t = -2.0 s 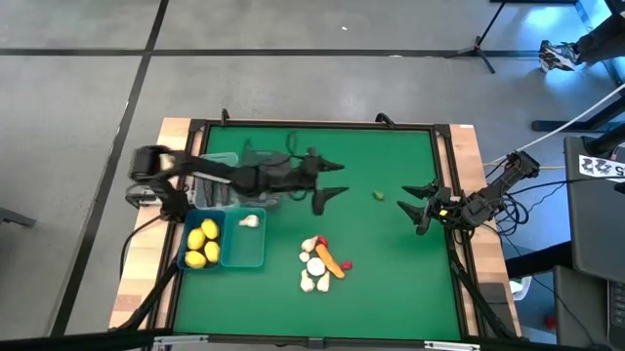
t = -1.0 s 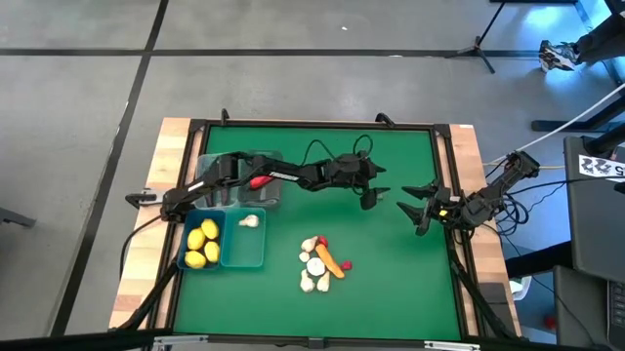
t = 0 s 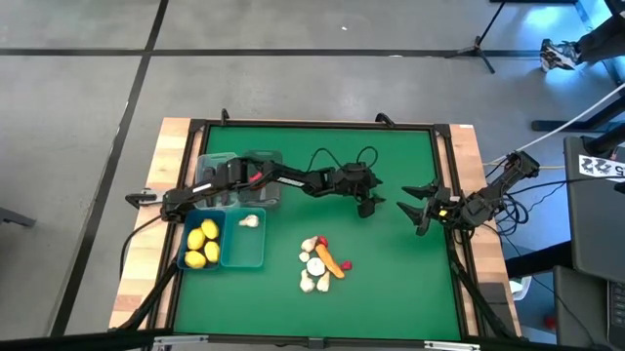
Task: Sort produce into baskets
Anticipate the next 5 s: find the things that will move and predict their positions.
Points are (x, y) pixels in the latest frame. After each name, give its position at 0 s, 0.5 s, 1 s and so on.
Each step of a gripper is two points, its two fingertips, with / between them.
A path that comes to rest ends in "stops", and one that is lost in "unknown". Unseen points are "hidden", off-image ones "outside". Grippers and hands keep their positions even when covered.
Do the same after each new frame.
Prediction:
small green pepper: (378, 195) (378, 195) (378, 196) (377, 198) (374, 201) hidden hidden hidden hidden hidden (270, 183)
robot's left gripper: (383, 184)/(386, 200) (379, 190)/(381, 205) (379, 194)/(381, 204) (380, 198)/(382, 205) (376, 198)/(377, 206) (322, 176)/(323, 185) (264, 153)/(270, 161) (263, 170)/(270, 175) (263, 173)/(273, 180) (301, 194)/(304, 210) (303, 218)/(307, 232)

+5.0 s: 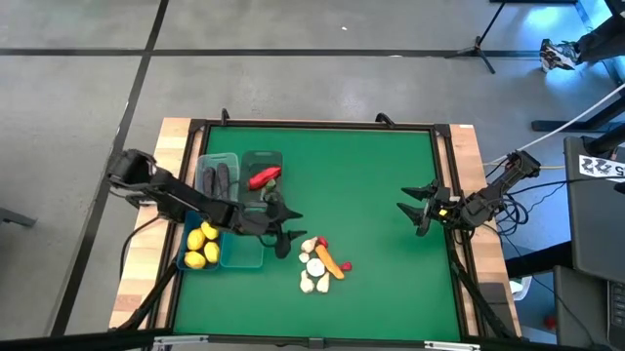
tapered garlic bulb: (310, 244) (310, 244) (310, 244) (310, 244) (310, 243) (310, 242) (306, 238) (282, 232) (250, 230) (241, 230) (246, 255)
small round garlic: (304, 256) hidden hidden hidden hidden (255, 330) (253, 334) stops
robot's left gripper: (303, 218)/(307, 232) (311, 230)/(317, 245) (308, 234)/(314, 248) (308, 236)/(314, 250) (305, 239)/(311, 253) (306, 240)/(310, 250) (308, 239)/(311, 247) (279, 231)/(283, 239) (240, 232)/(246, 239) (239, 228)/(245, 237) (242, 244)/(248, 261)

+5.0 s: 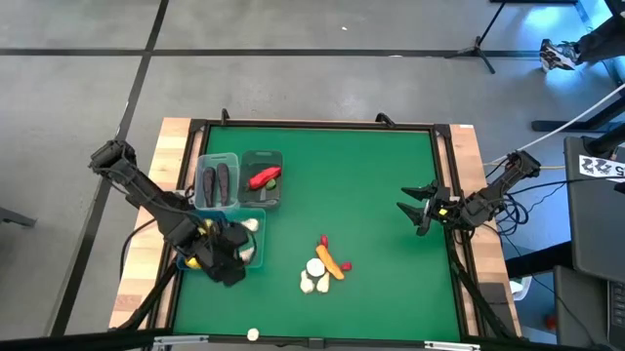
small round garlic: (253, 334) (253, 334) (253, 334) (253, 334) (253, 334) (252, 333) (252, 331) (254, 322) (261, 281) (256, 231) (247, 226)
robot's left gripper: (242, 244)/(248, 261) (253, 290)/(256, 307) (258, 319)/(259, 338) (252, 319)/(254, 338) (254, 323)/(255, 342) (255, 324)/(256, 343) (255, 322)/(256, 336) (256, 318)/(257, 328) (263, 278)/(266, 287) (255, 228)/(262, 235) (244, 224)/(251, 228)

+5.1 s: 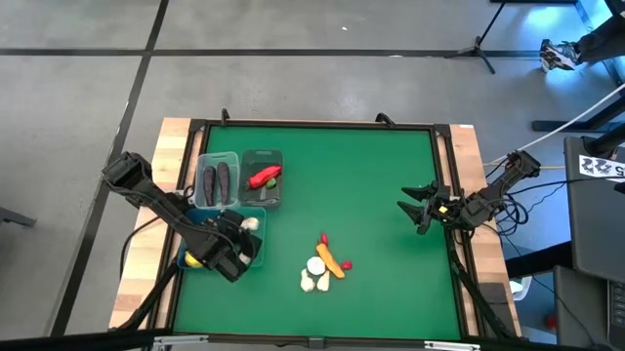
small round garlic: (245, 225) hidden hidden hidden hidden (256, 242) (256, 242) (256, 242) (256, 242) (256, 242) hidden
robot's left gripper: (241, 226)/(248, 229) (243, 230)/(252, 236) (249, 230)/(258, 240) (294, 231)/(299, 246) (298, 238)/(301, 253) (310, 244)/(312, 260) (319, 252)/(321, 267) stops

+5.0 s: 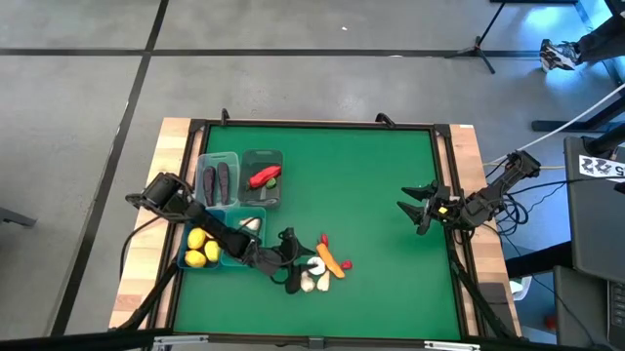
large white garlic bulb: (315, 266) (316, 265) (317, 265) (309, 261) (287, 254) (271, 248) (254, 242) (244, 238) stops
robot's left gripper: (317, 255)/(318, 266) (317, 259)/(318, 264) (318, 261)/(318, 262) (315, 256)/(315, 258) (277, 248)/(277, 249) (247, 230)/(248, 230) (247, 229)/(247, 230) (247, 230)/(247, 231) (247, 230)/(248, 232) (244, 226)/(251, 237) (263, 232)/(268, 245)

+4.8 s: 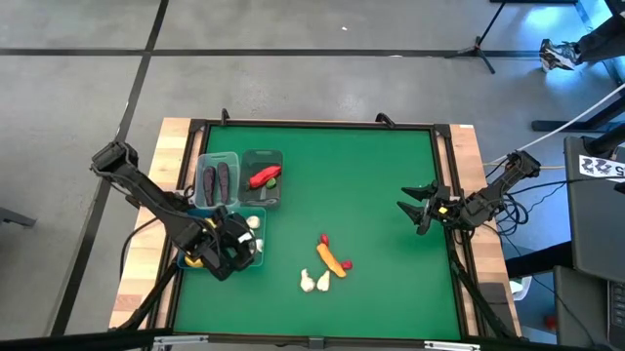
stemmed garlic bulb: (307, 282) (307, 282) (307, 282) (307, 282) (307, 282) (306, 282) (306, 283) (306, 282) (303, 274) (283, 253) (249, 228)
robot's left gripper: (248, 227)/(254, 239) (286, 244)/(288, 259) (307, 256)/(308, 273) (312, 270)/(311, 286) (313, 276)/(311, 292) (312, 278)/(311, 294) (311, 278)/(309, 293) (311, 280)/(310, 291) (312, 273)/(311, 285) (291, 250)/(290, 262) (253, 226)/(258, 235)

